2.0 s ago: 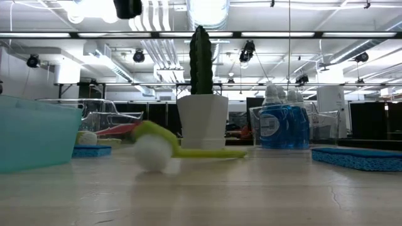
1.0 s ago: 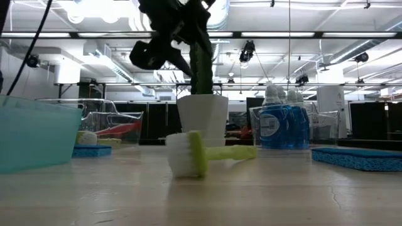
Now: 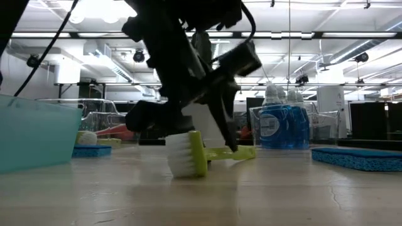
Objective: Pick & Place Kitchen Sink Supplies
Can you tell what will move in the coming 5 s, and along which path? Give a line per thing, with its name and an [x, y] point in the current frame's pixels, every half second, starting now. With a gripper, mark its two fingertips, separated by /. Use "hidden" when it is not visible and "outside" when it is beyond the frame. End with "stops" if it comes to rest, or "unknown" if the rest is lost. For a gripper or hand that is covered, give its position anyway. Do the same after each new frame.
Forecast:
green dish brush with white bristles: [206, 154] [179, 120] [153, 86] [133, 91] [114, 96] [99, 103] [101, 118] [102, 130] stops
blue sponge: [360, 159] [360, 159] [360, 159] [360, 159] [360, 159] [360, 159] [360, 159] [360, 159] [360, 159] [360, 159] [348, 149]
robot's left gripper: [201, 148]/[227, 134] [207, 147]/[209, 146] [167, 93]/[169, 92] [119, 62]/[120, 62] [105, 77]/[106, 78] [103, 101]/[105, 101] [101, 98]/[106, 98] [142, 54]/[146, 49] [153, 19]/[156, 12] stops
robot's right gripper: outside outside outside outside outside outside outside [290, 35]/[291, 38] [338, 87]/[351, 95] [339, 118]/[358, 128] [350, 147]/[365, 154]

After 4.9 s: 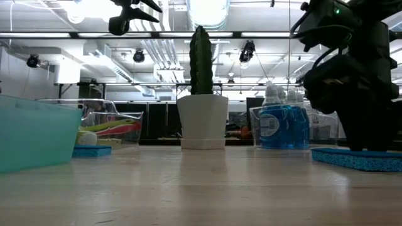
blue sponge: [360, 159] [301, 107] [241, 54] [194, 11] [191, 6] [188, 2] hidden hidden hidden [17, 25] [6, 56]
robot's left gripper: [155, 21]/[158, 13] [155, 22]/[158, 14] [156, 16]/[159, 8] outside outside [179, 9]/outside outside outside outside outside outside
robot's right gripper: [348, 144]/[365, 151] [318, 140]/[320, 141] [240, 76]/[240, 76] [199, 13]/[200, 13] [199, 7]/[199, 7] [197, 4]/[197, 4] [195, 0]/[195, 0] outside outside outside outside

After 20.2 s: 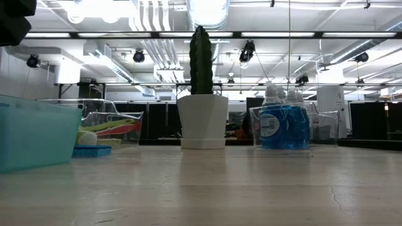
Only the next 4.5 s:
robot's right gripper: outside outside [259, 2]/[263, 9] [368, 33]/[384, 42] outside outside outside outside outside outside

